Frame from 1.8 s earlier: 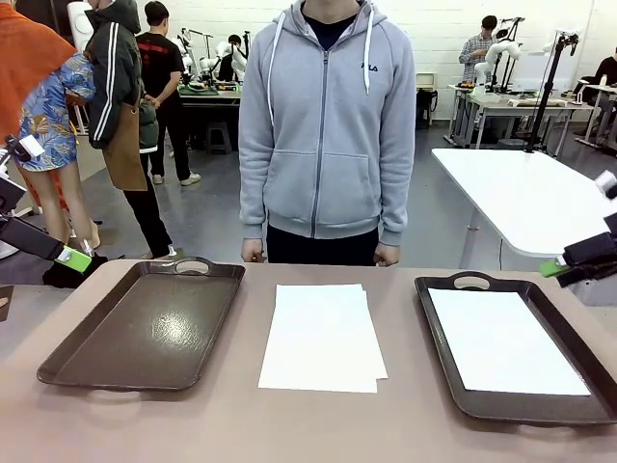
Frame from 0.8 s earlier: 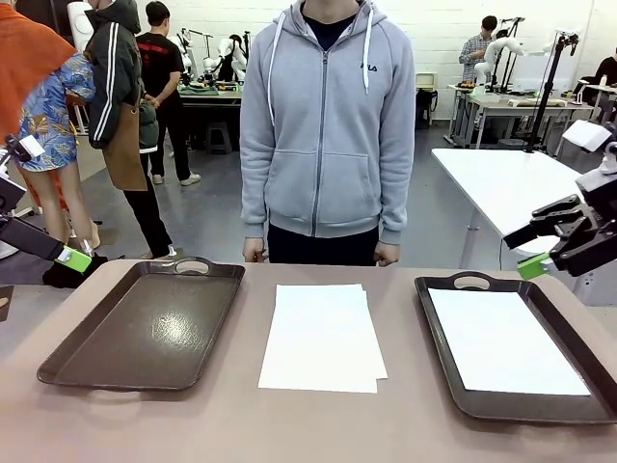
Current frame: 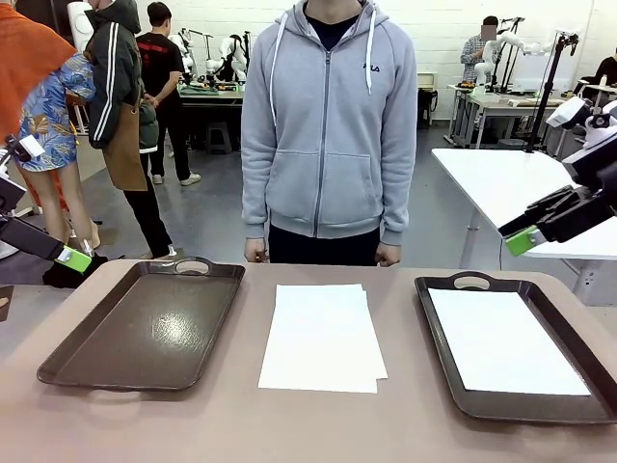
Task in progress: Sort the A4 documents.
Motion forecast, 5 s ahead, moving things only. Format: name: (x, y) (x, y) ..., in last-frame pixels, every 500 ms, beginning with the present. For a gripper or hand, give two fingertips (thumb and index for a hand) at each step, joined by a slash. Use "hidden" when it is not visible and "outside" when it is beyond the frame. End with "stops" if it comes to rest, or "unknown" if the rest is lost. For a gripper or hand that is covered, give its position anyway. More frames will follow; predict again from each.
white A4 sheet: (324, 332) (324, 332) (324, 332) (324, 332) (324, 332) (324, 332) (324, 332) (324, 332) (319, 329) (321, 284) (329, 252)
hand on the left: (263, 259)/(255, 261) (264, 259)/(256, 261) (264, 259)/(256, 261) (264, 258)/(256, 261) (264, 258)/(256, 261) (267, 258)/(259, 261) (281, 254)/(272, 266) (296, 282)/(268, 291) (283, 291)/(265, 294) (276, 253)/(265, 255) (286, 229)/(276, 232)
hand on the right: (377, 259)/(383, 265) (377, 259)/(383, 265) (376, 259)/(383, 265) (375, 259)/(382, 265) (375, 259)/(382, 265) (375, 259)/(382, 265) (373, 259)/(380, 265) (370, 259)/(377, 264) (366, 258)/(374, 264) (362, 237)/(359, 252) (363, 225)/(365, 236)
robot's right gripper: (503, 238)/(507, 249) (506, 245)/(507, 251) (510, 250)/(509, 256) stops

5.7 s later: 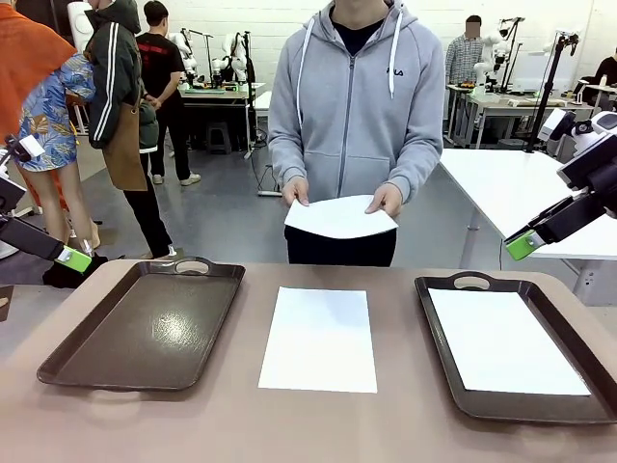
white A4 sheet: (340, 216) (340, 215) (339, 213) (338, 211) (338, 208) (338, 204) (339, 202) (335, 204) (331, 203) stops
hand on the left: (307, 205)/(294, 206) (295, 209)/(285, 212) (282, 213)/(276, 218) (254, 223)/(246, 231) (180, 250)/(154, 263) (177, 246)/(150, 260) (173, 246)/(145, 262) stops
hand on the right: (366, 212)/(380, 214) (368, 210)/(379, 214) (369, 209)/(379, 215) (371, 207)/(380, 215) (372, 207)/(382, 213) (372, 203)/(380, 210) (368, 201)/(376, 210) (365, 203)/(374, 211) (363, 202)/(371, 211) stops
robot's left gripper: (90, 268)/(75, 259) (90, 268)/(75, 259) (90, 268)/(75, 259) (90, 268)/(75, 259) (90, 268)/(75, 259) (90, 268)/(75, 259) (90, 268)/(75, 259) (110, 259)/(91, 263) (190, 235)/(169, 261) (234, 202)/(218, 235) (266, 195)/(253, 231)

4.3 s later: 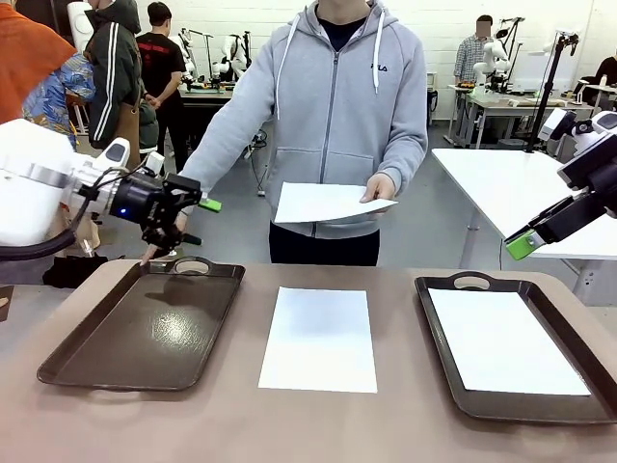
white A4 sheet: (330, 202) (328, 200) (328, 200) (328, 199) (327, 199) (327, 198) (326, 197) (325, 198) (328, 205) (326, 210) (317, 216)
hand on the right: (362, 201)/(370, 210) (361, 200)/(368, 210) (361, 200)/(367, 210) (360, 199)/(367, 210) (360, 198)/(367, 209) (360, 197)/(366, 208) (358, 197)/(365, 208) (358, 197)/(366, 207) (361, 195)/(374, 204) (367, 194)/(379, 204) (376, 206)/(378, 214)
robot's left gripper: (220, 214)/(203, 246) (255, 199)/(240, 234) (278, 184)/(270, 223) (301, 180)/(293, 220) (308, 181)/(301, 222) (317, 196)/(312, 219) (308, 203)/(307, 205) stops

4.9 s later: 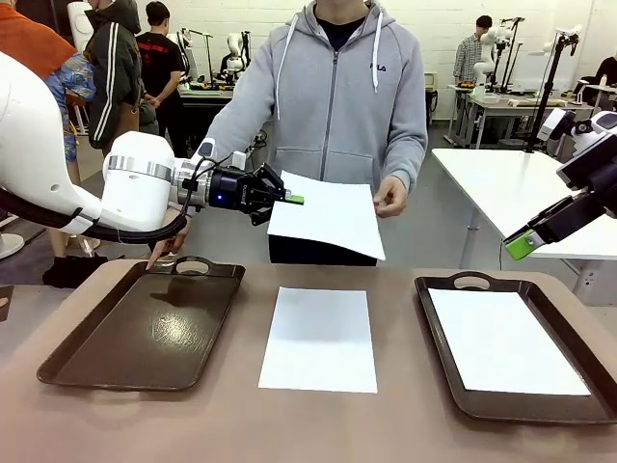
white A4 sheet: (324, 213) (290, 229) (256, 246) (205, 271) (178, 302) (172, 310) (168, 314) (165, 317) stops
hand on the right: (375, 201)/(377, 209) (378, 229)/(382, 235) (380, 258)/(387, 260) (381, 263)/(388, 265) stops
robot's left gripper: (307, 206)/(306, 206) (306, 211)/(306, 211) (256, 229)/(256, 229) (204, 254)/(204, 254) (170, 282)/(170, 283) (156, 290)/(156, 291) (151, 299)/(150, 300) (148, 295)/(148, 296) (147, 300)/(147, 300) (147, 302)/(147, 302) (145, 307)/(145, 308)

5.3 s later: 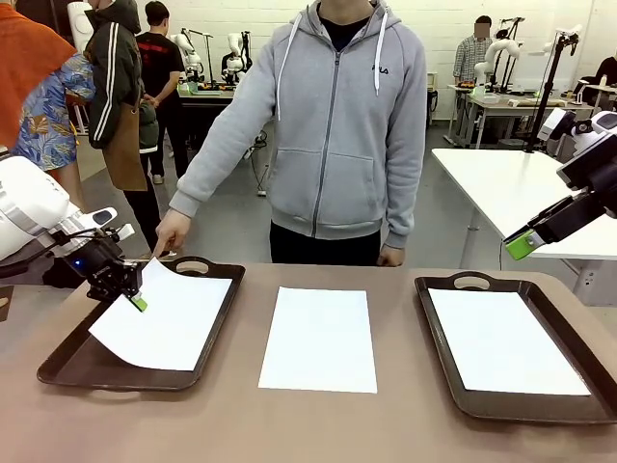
hand on the left: (175, 249)/(148, 266) (175, 249)/(147, 265) (169, 240)/(149, 251) (233, 246)/(220, 252) (264, 254)/(257, 257) (270, 259)/(261, 261) stops
robot's left gripper: (143, 311)/(142, 311) (149, 309)/(134, 316) (151, 300)/(120, 315) (145, 294)/(111, 309) (146, 293)/(111, 308) (146, 293)/(111, 308) (146, 293)/(111, 308) (158, 274)/(124, 280) (166, 229)/(136, 229) (141, 191)/(118, 182) (135, 198)/(107, 189)

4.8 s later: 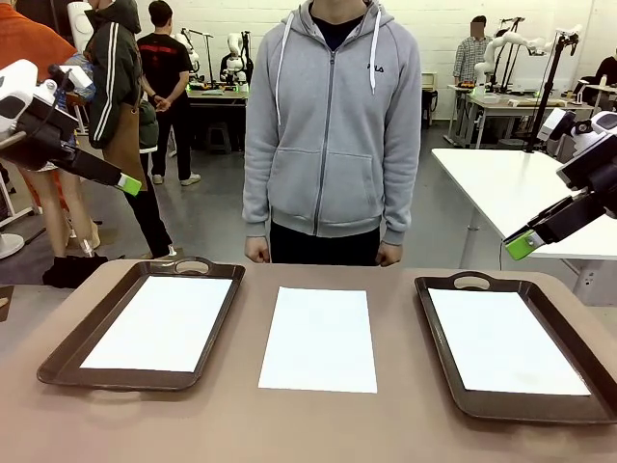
white A4 sheet: (320, 340) (320, 340) (320, 340) (320, 340) (320, 340) (319, 337) (321, 296) (324, 246) (325, 207) stops
hand on the left: (267, 260)/(259, 261) (266, 260)/(258, 261) (277, 252)/(270, 256) (286, 245)/(279, 251) (290, 280)/(270, 286) (280, 283)/(269, 286) (281, 253)/(273, 258) (288, 217)/(279, 226) (290, 190)/(280, 204) (287, 196)/(275, 204) (288, 199)/(275, 204)
hand on the right: (377, 260)/(384, 264) (377, 261)/(384, 265) (378, 262)/(385, 265) (379, 262)/(386, 265) (373, 261)/(381, 264) (369, 255)/(374, 262) (368, 238)/(376, 245) (368, 218)/(380, 224) (366, 202)/(381, 208) (361, 202)/(376, 208) (360, 201)/(375, 207)
robot's left gripper: (139, 192)/(113, 182) (126, 205)/(102, 196) (114, 209)/(97, 202) stops

